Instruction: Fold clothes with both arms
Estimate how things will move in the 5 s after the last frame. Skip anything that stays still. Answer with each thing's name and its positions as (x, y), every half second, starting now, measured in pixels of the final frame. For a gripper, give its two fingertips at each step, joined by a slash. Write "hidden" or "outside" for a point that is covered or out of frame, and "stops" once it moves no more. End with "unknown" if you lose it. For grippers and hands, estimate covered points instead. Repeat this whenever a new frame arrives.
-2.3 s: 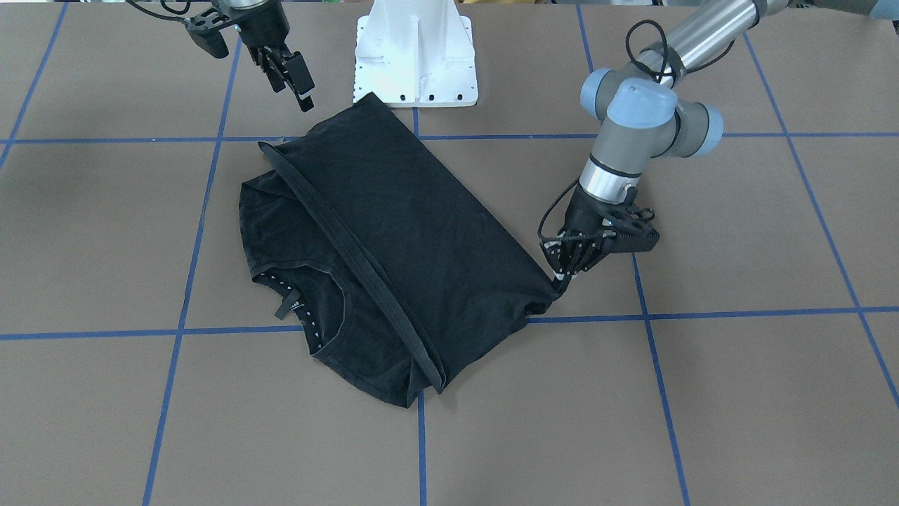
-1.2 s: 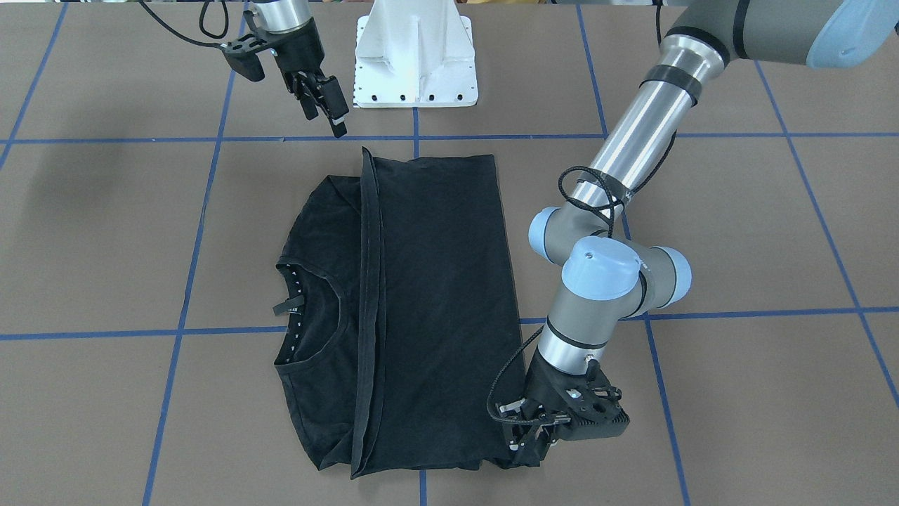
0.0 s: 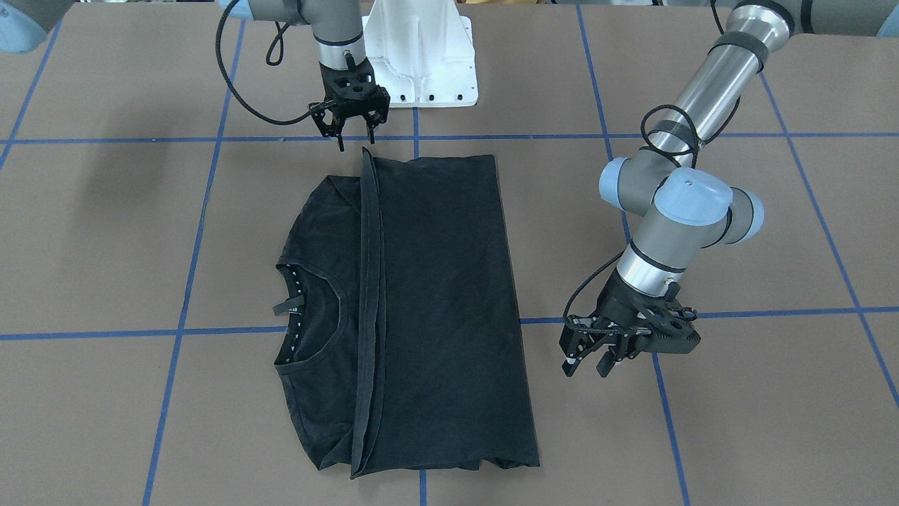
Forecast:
robot's right gripper: (371, 143)/(342, 150) (374, 156)/(347, 163) (375, 158)/(349, 165) (368, 162)/(357, 165) (361, 165)/(360, 165) (341, 162)/(340, 162) (337, 154)/(337, 154) (348, 156)/(322, 155) (353, 167)/(324, 158) (354, 176)/(326, 163) (348, 179)/(323, 164)

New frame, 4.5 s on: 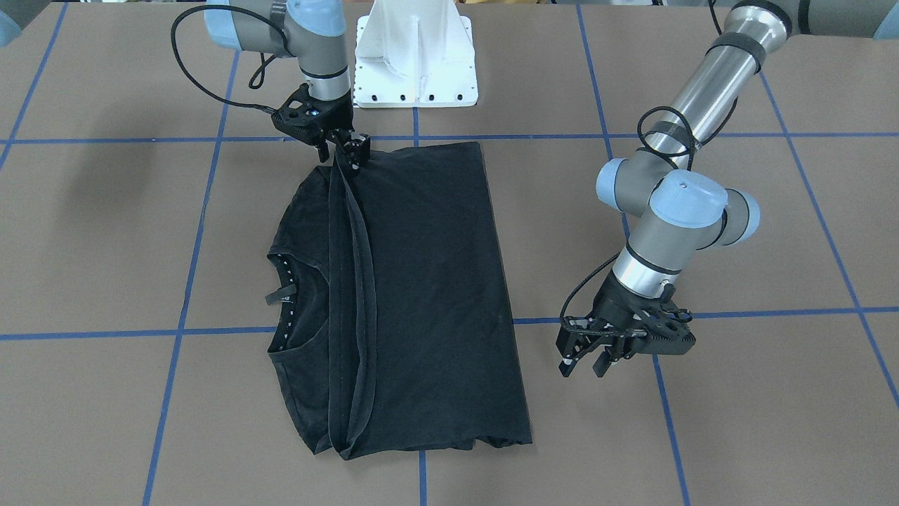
robot's left gripper: (595, 374)/(563, 374) (594, 374)/(563, 374) (594, 374)/(563, 373) (594, 374)/(563, 373) (594, 374)/(563, 373) (592, 372)/(561, 371) (565, 300)/(540, 300) (518, 196)/(500, 196) (486, 161)/(471, 165) (487, 151)/(473, 154) (481, 151)/(476, 152)
robot's right gripper: (354, 176)/(326, 163) (347, 179)/(322, 164) (343, 181)/(318, 166) (341, 181)/(318, 167) (333, 177)/(328, 174) (335, 175)/(332, 173) (336, 169)/(333, 168) stops

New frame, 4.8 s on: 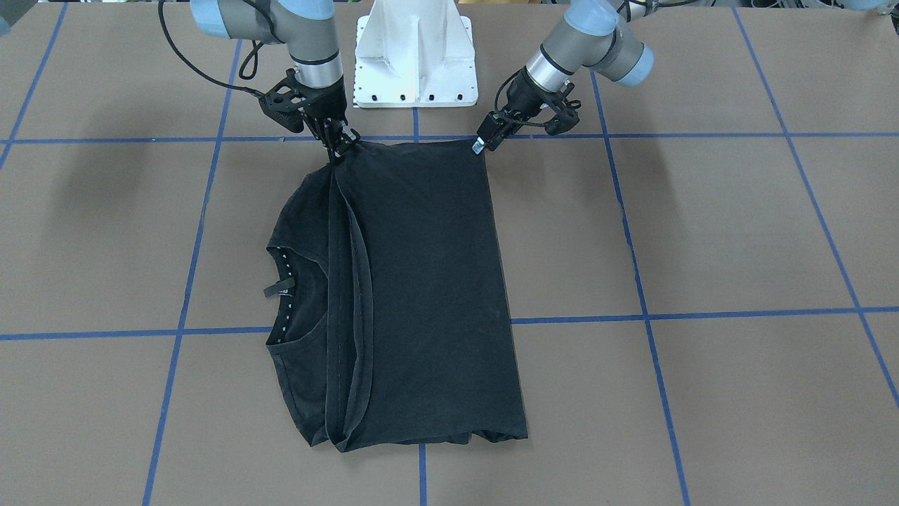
dark t-shirt: (399, 299) (397, 287) (394, 274) (387, 262) (386, 291) (389, 315) (392, 322) (394, 329) stops
robot's left gripper: (485, 150)/(474, 153) (477, 149)/(477, 149) (472, 137)/(472, 137) (476, 112)/(476, 112) (483, 203)/(483, 203) (510, 309)/(510, 309) (558, 390)/(545, 398) (582, 393)/(545, 410) (646, 374)/(596, 372) (814, 338)/(758, 319) outside
robot's right gripper: (338, 164)/(336, 163) (339, 164)/(337, 162) (338, 155)/(336, 154) (313, 124)/(312, 123) (300, 212)/(298, 210) (314, 332)/(312, 329) (344, 447)/(321, 421) (344, 477)/(303, 429) (247, 487)/(199, 447) (48, 376)/outside outside

